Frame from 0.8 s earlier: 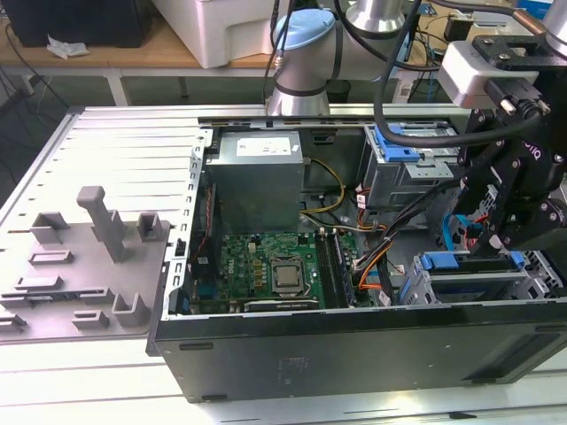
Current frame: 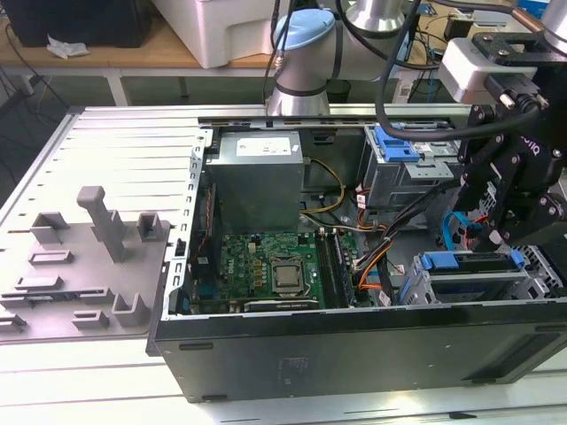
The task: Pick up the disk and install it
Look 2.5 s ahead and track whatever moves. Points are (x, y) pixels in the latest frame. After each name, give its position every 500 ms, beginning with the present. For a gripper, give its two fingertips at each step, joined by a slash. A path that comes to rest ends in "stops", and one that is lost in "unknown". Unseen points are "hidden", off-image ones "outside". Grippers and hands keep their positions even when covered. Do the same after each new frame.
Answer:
gripper: (464, 208)/(484, 243) (470, 210)/(491, 244) (476, 210)/(496, 245) (479, 210)/(495, 244) (485, 212)/(501, 246) (487, 211)/(503, 244)

